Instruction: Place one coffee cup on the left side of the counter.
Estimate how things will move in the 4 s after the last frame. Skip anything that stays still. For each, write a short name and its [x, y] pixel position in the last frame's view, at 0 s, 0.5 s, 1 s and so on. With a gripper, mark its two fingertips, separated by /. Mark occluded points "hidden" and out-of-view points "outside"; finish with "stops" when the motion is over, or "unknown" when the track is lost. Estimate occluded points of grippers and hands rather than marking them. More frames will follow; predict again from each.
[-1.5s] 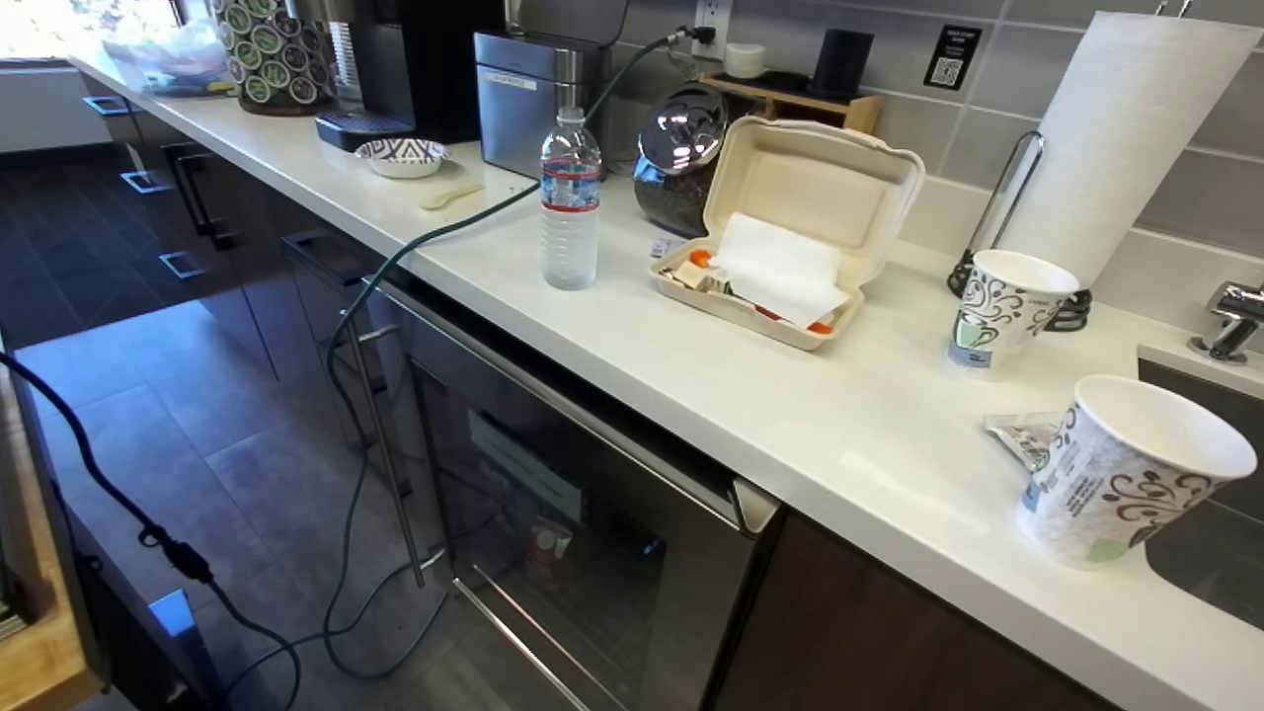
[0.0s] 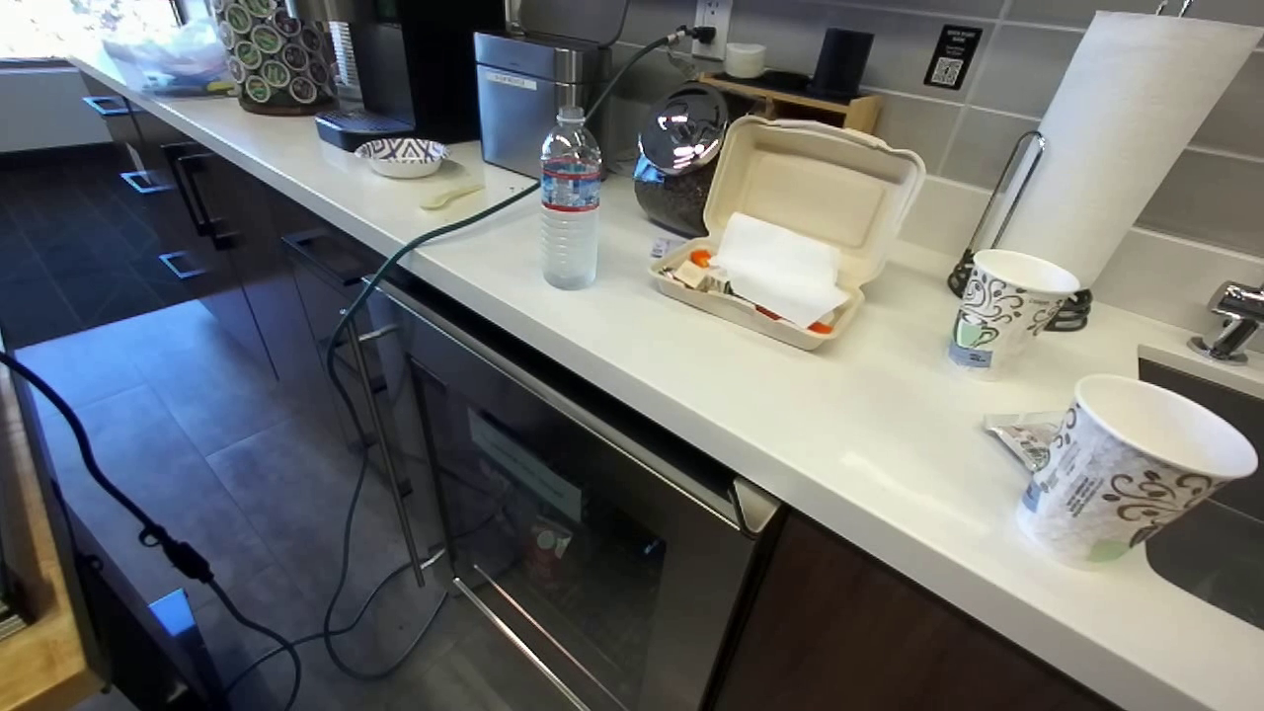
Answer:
patterned paper coffee cup: hidden hidden hidden hidden hidden [406, 56] [429, 71] [474, 113] [495, 140]
black robot gripper: outside outside outside outside outside [402, 27]/[410, 29] [425, 45]/[433, 47] [473, 91]/[480, 93] [496, 119]/[502, 122]

